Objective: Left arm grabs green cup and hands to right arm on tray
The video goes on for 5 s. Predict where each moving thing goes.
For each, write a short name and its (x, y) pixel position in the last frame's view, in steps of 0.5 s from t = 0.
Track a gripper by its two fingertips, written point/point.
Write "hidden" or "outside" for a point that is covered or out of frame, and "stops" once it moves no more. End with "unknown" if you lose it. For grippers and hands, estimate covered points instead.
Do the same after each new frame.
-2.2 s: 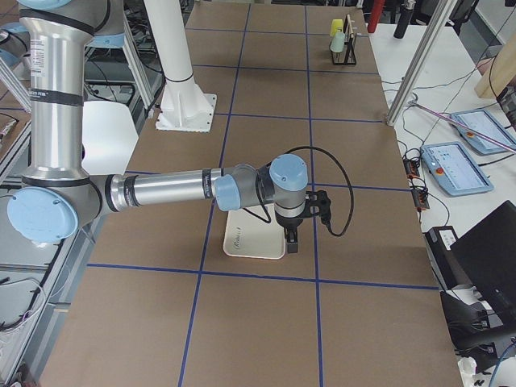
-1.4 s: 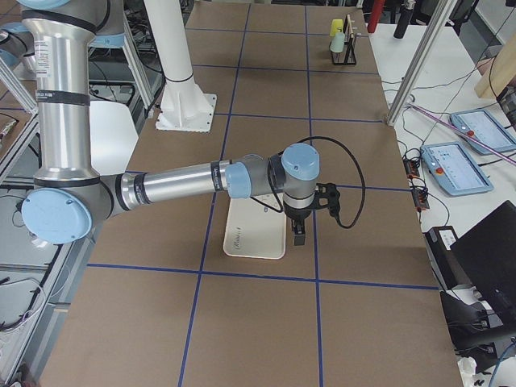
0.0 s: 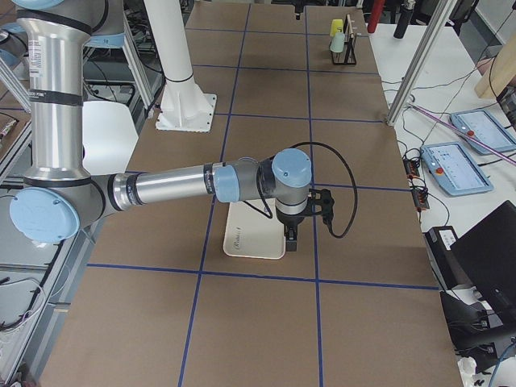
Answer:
pale green cup: (338, 42) (338, 42) (338, 42) (338, 42) (338, 42) (338, 42) (338, 42) (339, 40) (340, 39) (334, 34) (324, 28)
robot's left gripper: (302, 16)/(298, 23) (312, 28)/(311, 36) (321, 36)/(320, 44) (325, 40)/(324, 49) (328, 38)/(327, 47) (332, 35)/(331, 44) (336, 35)/(336, 44) (336, 36)/(337, 45) (337, 38)/(337, 44) (339, 24)/(340, 29) (329, 10)/(329, 15)

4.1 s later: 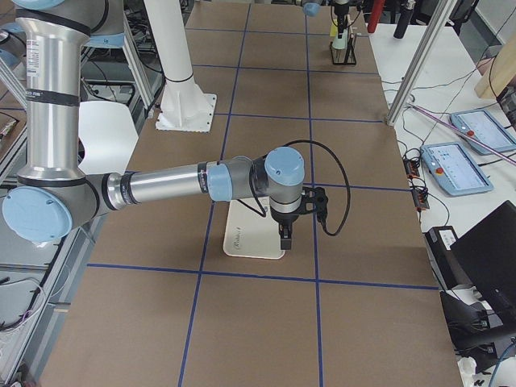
pale green cup: (340, 39) (331, 33) (322, 26) (312, 20) (293, 35) (285, 43) (283, 45) (283, 45) (282, 35) (280, 23) (278, 15)
robot's left gripper: (338, 35)/(338, 42) (337, 19)/(338, 24) (325, 9)/(326, 13) (310, 17)/(314, 18) (289, 33)/(295, 32) (281, 42)/(287, 37) (280, 47)/(287, 41) (279, 46)/(287, 40) (275, 34)/(283, 24) (272, 20)/(282, 8) (273, 18)/(283, 4)
robot's right gripper: (285, 217)/(286, 245) (285, 217)/(287, 244) (285, 213)/(286, 241) (285, 186)/(290, 213) (289, 150)/(296, 176) (304, 121)/(310, 147) (316, 105)/(320, 128) (313, 84)/(312, 106) (298, 64)/(295, 87) (286, 41)/(281, 64) (275, 29)/(269, 52)

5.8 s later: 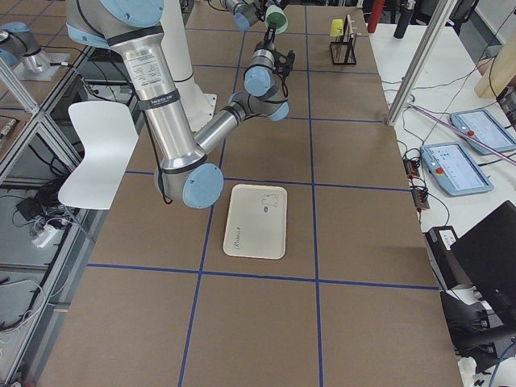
pale green cup: (276, 19) (275, 21) (272, 22) (271, 29) (277, 51) (281, 84) hidden hidden hidden (281, 191) (272, 197)
robot's left gripper: (270, 22)/(280, 9) (269, 24)/(279, 11) (269, 26)/(279, 13) (269, 26)/(284, 7) (273, 32)/(286, 13) (278, 43)/(288, 28) (284, 43)/(291, 36) (292, 40)/(299, 42) (293, 39)/(300, 42) (293, 40)/(300, 43) (293, 43)/(300, 47)
robot's right gripper: (273, 26)/(268, 44) (272, 26)/(268, 41) (270, 30)/(268, 36) (269, 33)/(269, 34) (273, 39)/(273, 40) (279, 91)/(279, 92) (297, 143)/(297, 144) (308, 176)/(308, 177) (301, 208)/(301, 209) (277, 198)/(277, 198) (268, 204)/(268, 205)

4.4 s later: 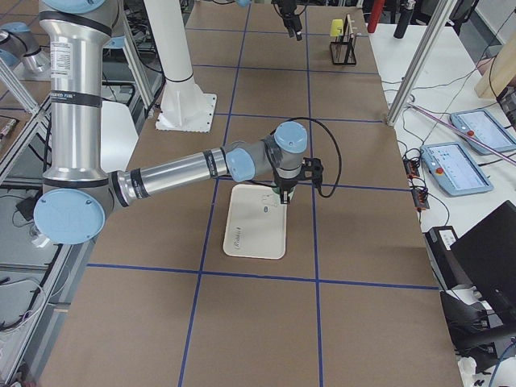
pale green cup: (283, 189) (274, 196) (265, 202) (261, 211) stops
robot's left gripper: (293, 40)/(300, 43) (293, 42)/(300, 46) (293, 44)/(300, 49) (293, 44)/(300, 48) (293, 44)/(300, 48) (295, 41)/(301, 46) (298, 23)/(299, 32) (301, 3)/(298, 14) outside outside outside
robot's right gripper: (281, 197)/(281, 198) (269, 204)/(269, 204) (267, 208)/(267, 209) (264, 215)/(264, 216) (263, 211)/(265, 220) (269, 189)/(273, 211) (285, 174)/(290, 197) (296, 175)/(300, 198) (299, 180)/(302, 205) stops

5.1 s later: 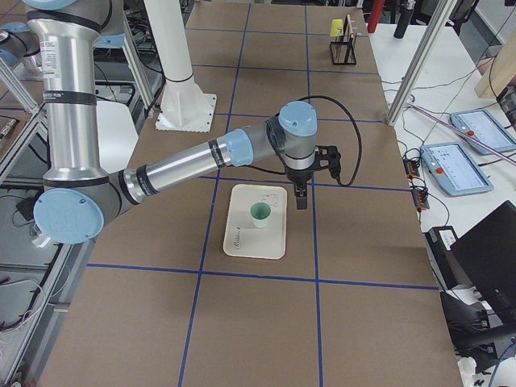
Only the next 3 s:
robot's right gripper: (299, 183)/(301, 207) (292, 192)/(294, 217) (278, 200)/(277, 225) (274, 205)/(273, 230) (273, 211)/(273, 236) (269, 213)/(267, 239) (265, 213)/(263, 238)

